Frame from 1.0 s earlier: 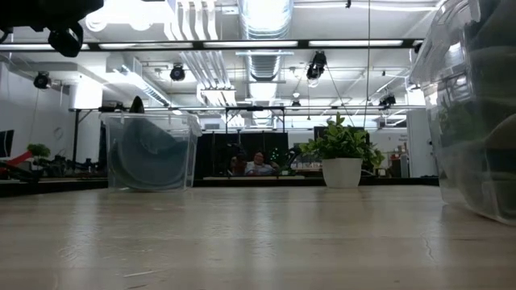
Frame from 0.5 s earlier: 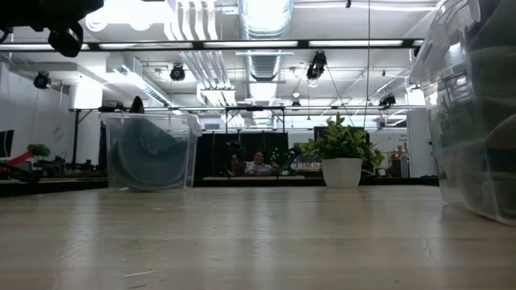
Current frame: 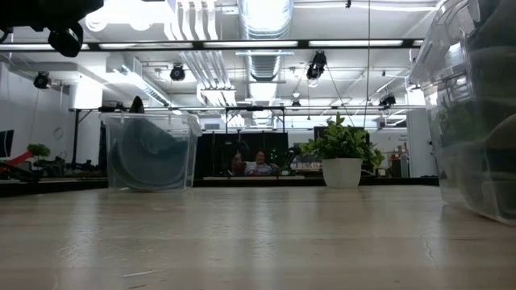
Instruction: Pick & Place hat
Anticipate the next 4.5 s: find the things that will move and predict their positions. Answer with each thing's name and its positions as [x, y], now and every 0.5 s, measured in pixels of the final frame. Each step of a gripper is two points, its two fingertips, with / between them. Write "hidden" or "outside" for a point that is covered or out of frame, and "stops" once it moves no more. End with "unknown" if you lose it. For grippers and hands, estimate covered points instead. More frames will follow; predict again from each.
robot's right gripper: [391, 72]/[391, 72] [391, 54]/[391, 54] [389, 60]/[389, 60] stops

